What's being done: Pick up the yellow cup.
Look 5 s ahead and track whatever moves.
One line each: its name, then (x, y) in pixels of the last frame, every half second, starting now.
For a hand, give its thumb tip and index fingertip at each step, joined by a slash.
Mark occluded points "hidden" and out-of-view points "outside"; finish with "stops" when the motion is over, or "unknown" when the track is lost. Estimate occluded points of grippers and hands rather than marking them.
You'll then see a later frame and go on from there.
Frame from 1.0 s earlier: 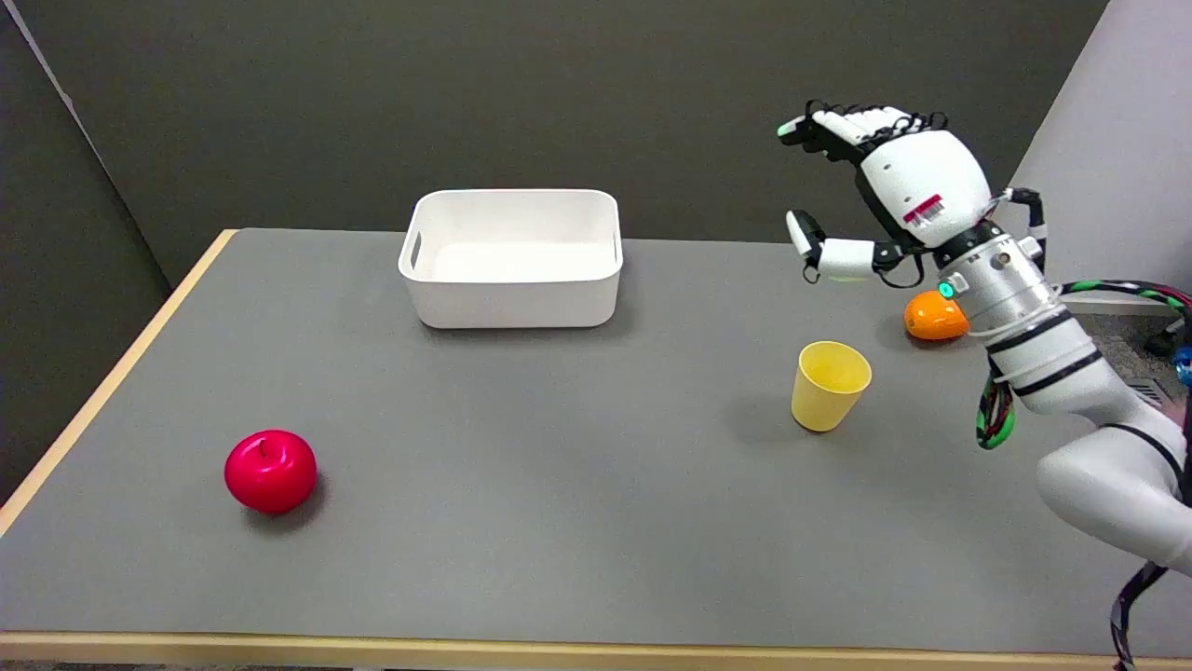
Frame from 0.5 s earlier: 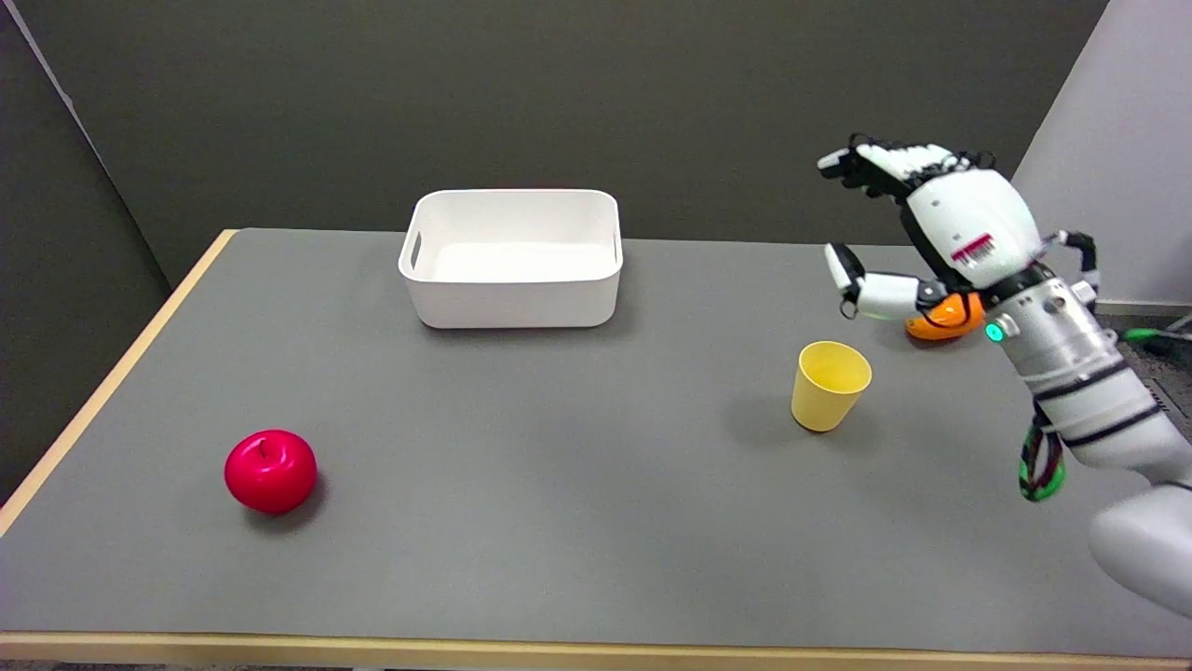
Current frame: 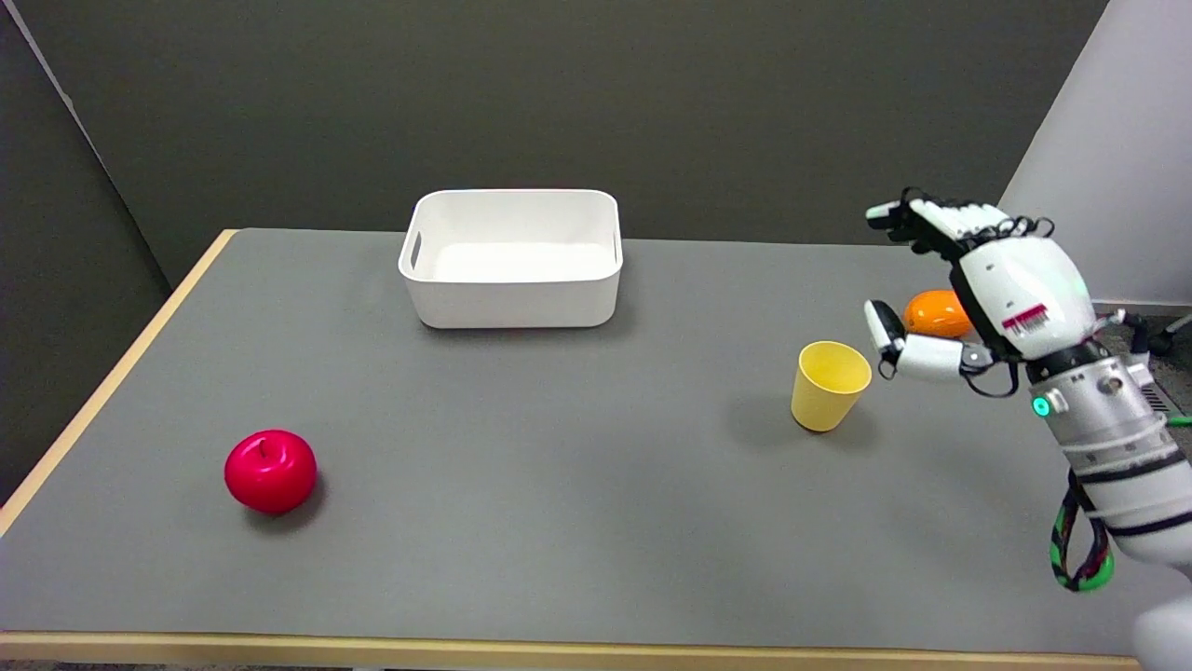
five-fingered robot hand: (872, 306)/(870, 216) (875, 320)/(903, 221) (890, 328)/(937, 227) (952, 311)/(974, 234) (941, 316)/(946, 263) (897, 328)/(899, 291) (858, 338)/(863, 303) (827, 349)/(839, 307) (801, 363)/(823, 309) (792, 378)/(816, 315) (799, 369)/(816, 315)

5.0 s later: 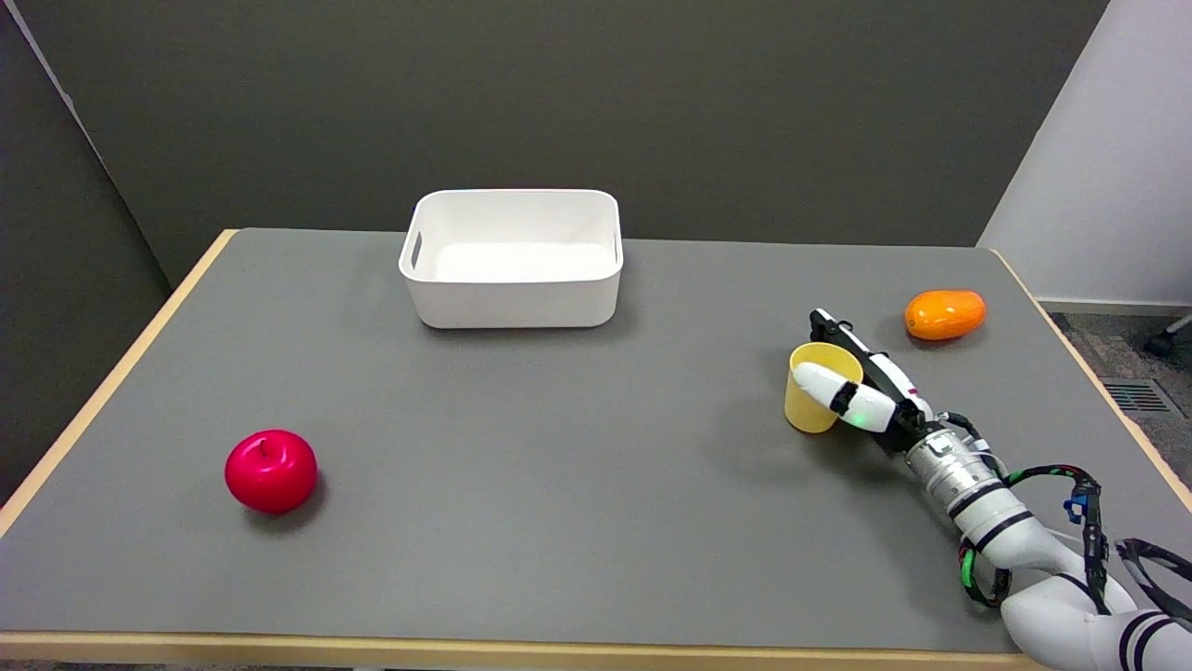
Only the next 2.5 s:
yellow cup: (821, 386) (815, 387) (807, 388) (802, 390) (803, 384) (821, 347)
five-fingered robot hand: (799, 369)/(816, 315) (796, 369)/(808, 317) (792, 369)/(797, 319) (784, 377)/(790, 324) (779, 384)/(787, 324) (789, 367)/(791, 301)

